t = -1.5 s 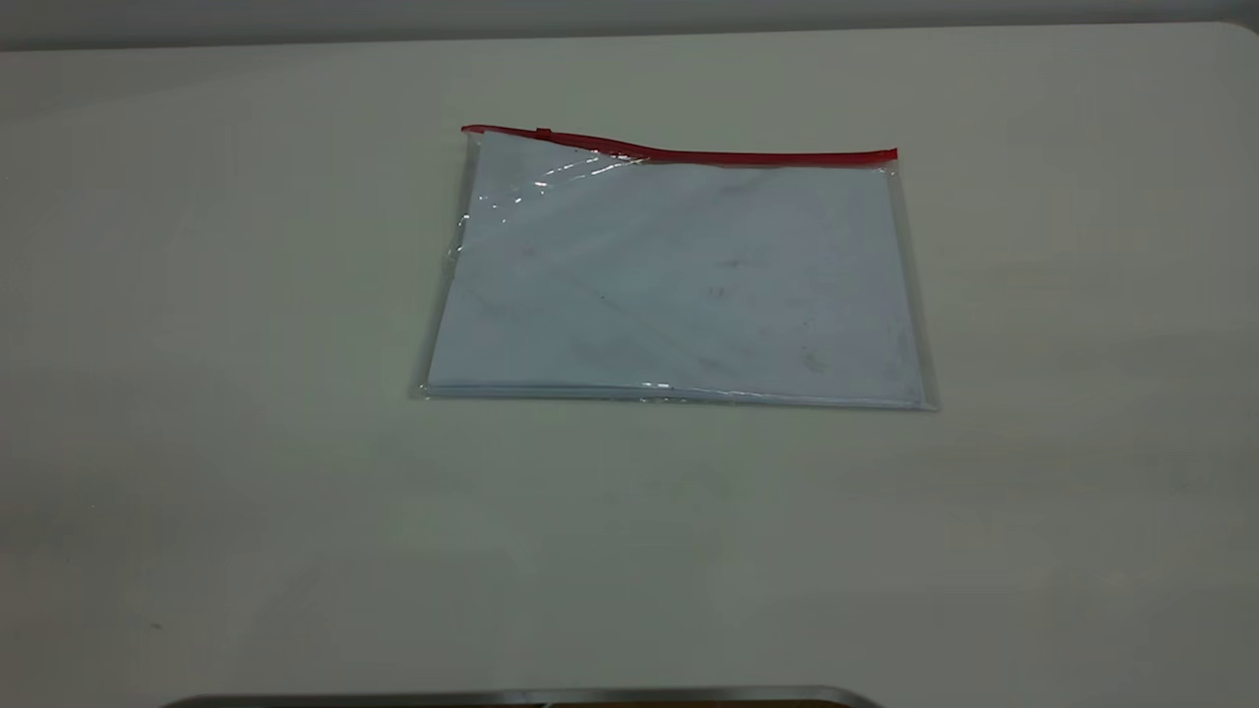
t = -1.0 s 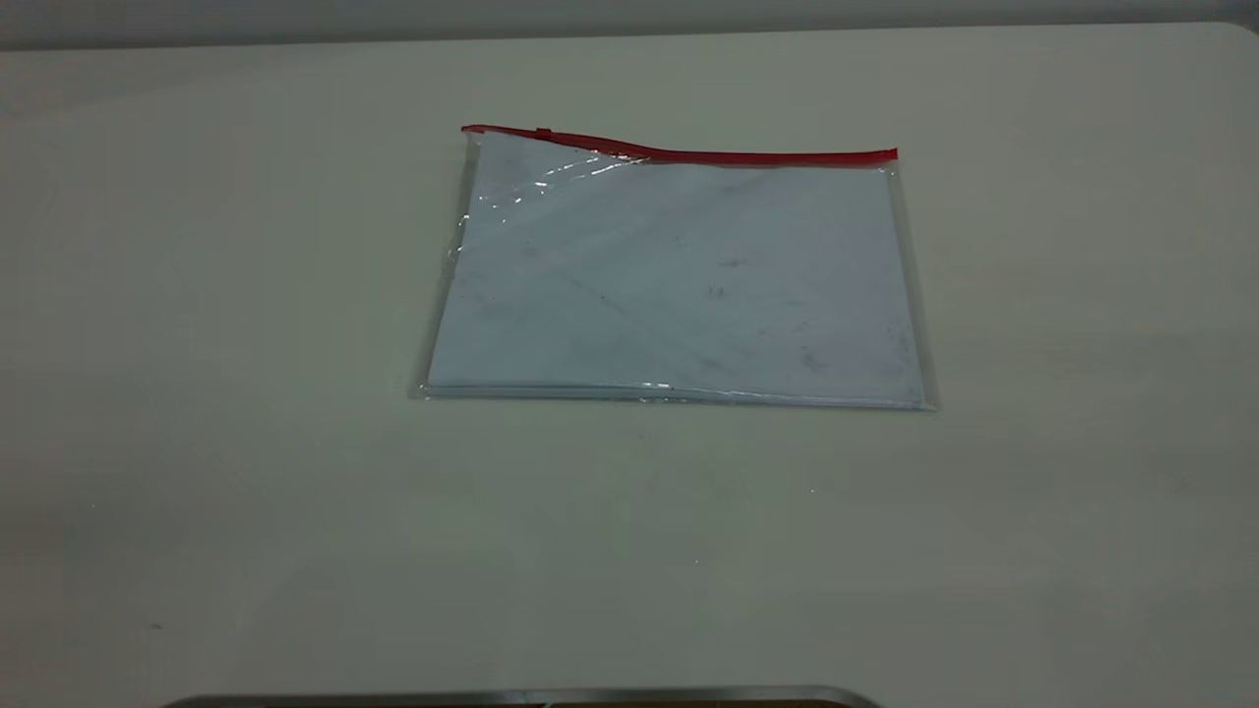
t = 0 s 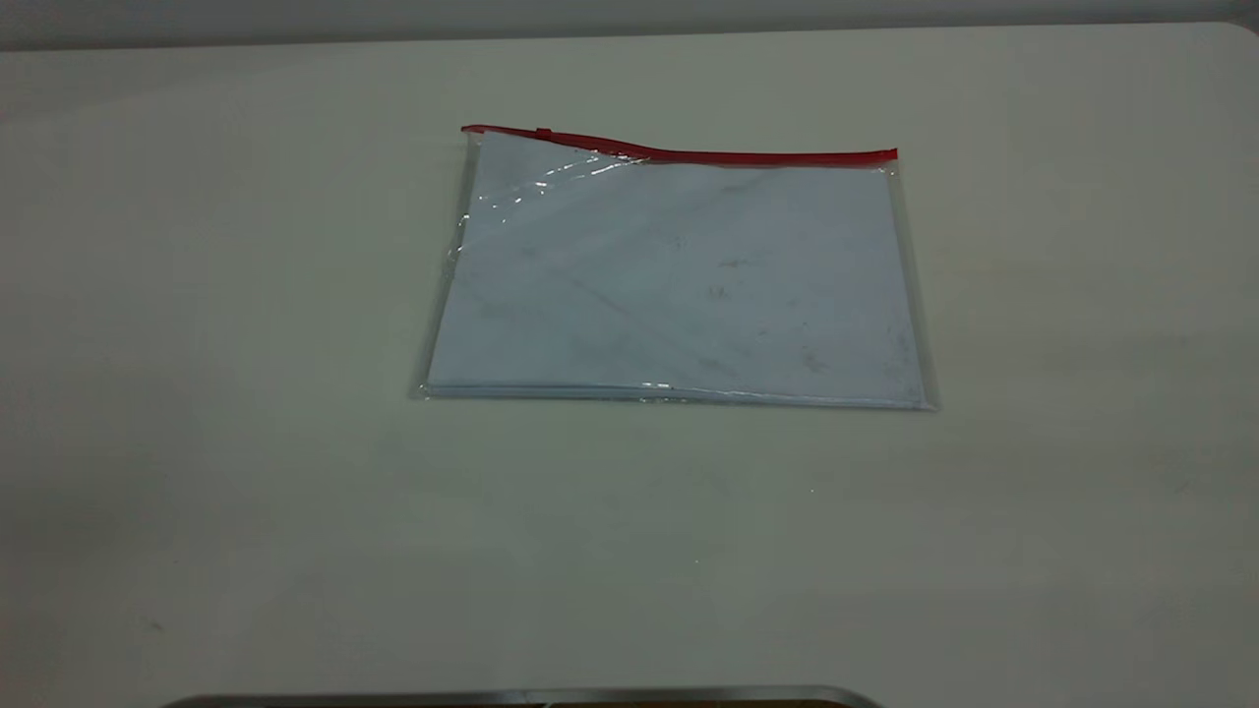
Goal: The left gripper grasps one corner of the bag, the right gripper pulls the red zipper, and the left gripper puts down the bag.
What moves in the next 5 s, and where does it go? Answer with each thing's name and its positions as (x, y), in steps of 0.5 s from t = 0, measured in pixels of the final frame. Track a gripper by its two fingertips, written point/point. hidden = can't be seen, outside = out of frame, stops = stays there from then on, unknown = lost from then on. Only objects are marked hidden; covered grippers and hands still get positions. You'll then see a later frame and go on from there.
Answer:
clear plastic bag with red zipper: (677, 275) (677, 275) (677, 275) (677, 275) (677, 275) (677, 275) (677, 274) (667, 266) (639, 289) (610, 314) (602, 321)
robot's left gripper: outside outside outside (218, 44)/(286, 36) (380, 134)/(427, 124) (476, 185)/(520, 176) (513, 184)/(527, 185) (530, 157)/(531, 160) (497, 178)/(497, 182) (486, 176)/(486, 180) (486, 175)/(486, 180)
robot's right gripper: outside outside outside outside (799, 6)/(855, 4) (795, 19)/(850, 17) outside outside (504, 55)/(533, 55) (501, 111)/(531, 110) (520, 135)/(550, 132)

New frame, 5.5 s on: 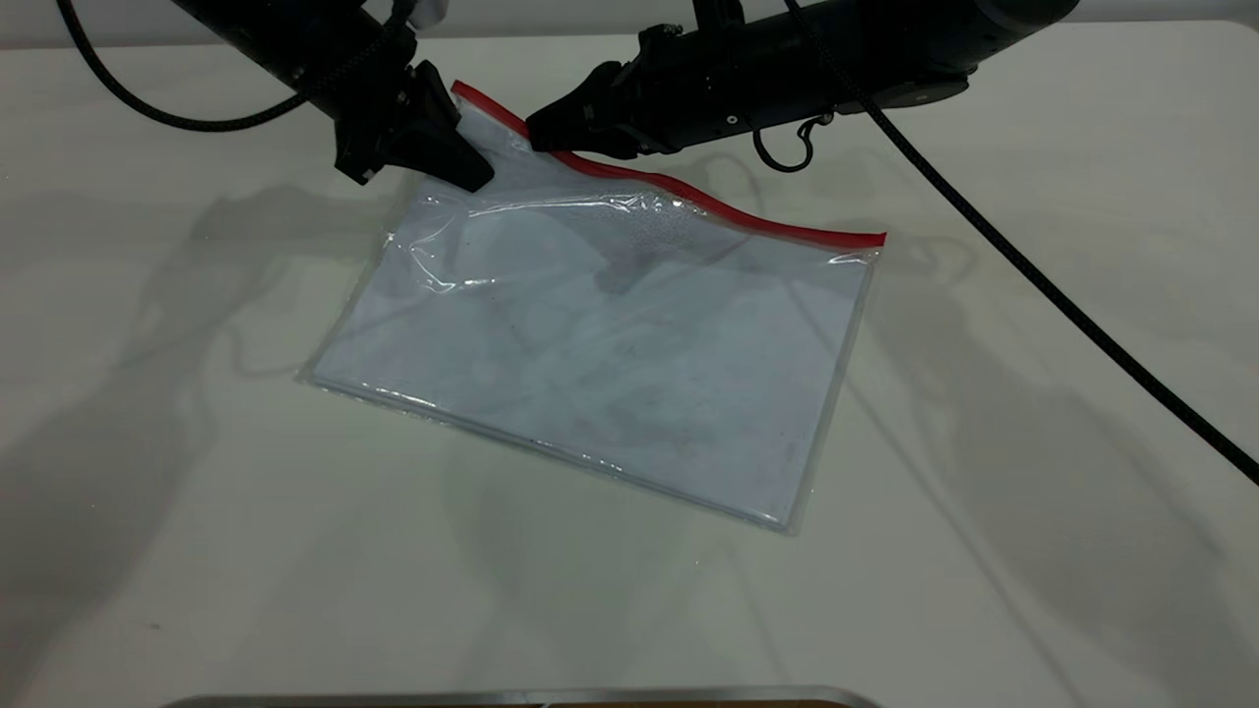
clear plastic bag with red zipper: (602, 321) (596, 324) (572, 311) (539, 284) (520, 256) (516, 242) (534, 230) (516, 241) (516, 261) (523, 285) (529, 309)
robot's left gripper: (486, 175)/(486, 180) (483, 176)/(483, 180) (466, 141)/(466, 145) (447, 97)/(447, 101) (455, 54)/(456, 57) (454, 42)/(455, 45) (455, 24)/(456, 28) (445, 39)/(445, 43) (439, 101)/(447, 93) outside outside
robot's right gripper: (530, 134)/(539, 132) (531, 133)/(534, 132) (534, 122)/(536, 122) (550, 128)/(552, 127) (625, 129)/(627, 128) (715, 205)/(716, 204) (814, 227)/(816, 227) (834, 249)/(839, 249) outside outside outside

